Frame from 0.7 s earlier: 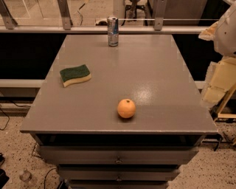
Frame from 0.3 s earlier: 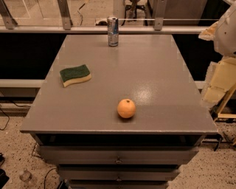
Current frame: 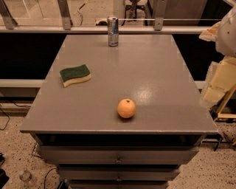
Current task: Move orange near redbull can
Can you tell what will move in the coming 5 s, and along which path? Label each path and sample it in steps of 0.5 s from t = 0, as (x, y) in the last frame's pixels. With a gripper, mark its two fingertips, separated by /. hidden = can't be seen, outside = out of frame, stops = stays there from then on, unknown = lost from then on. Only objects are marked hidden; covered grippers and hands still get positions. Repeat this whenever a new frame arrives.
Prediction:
robot gripper: (200, 37)/(204, 104) (206, 50)/(204, 111) (202, 57)/(197, 113) (194, 60)/(186, 113) (186, 64)/(176, 113) (174, 70)/(162, 118) (161, 75)/(149, 123) (151, 80)/(138, 127) (144, 83)/(130, 130) (135, 87)/(122, 129) (125, 94)/(117, 120)

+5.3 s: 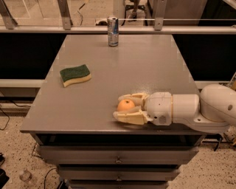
orange: (126, 109) (126, 108) (124, 105) (126, 88) (128, 68) (130, 53) (131, 44) (130, 43) (129, 43) (129, 43) (127, 43)
robot gripper: (119, 99)/(115, 115) (118, 100)/(115, 113) (117, 97)/(113, 110) (119, 82)/(116, 93) (122, 63)/(119, 71) (124, 50)/(122, 56) (125, 41)/(122, 47) (124, 41)/(122, 45) (124, 41)/(121, 45) (123, 41)/(120, 45) (121, 41)/(118, 45)

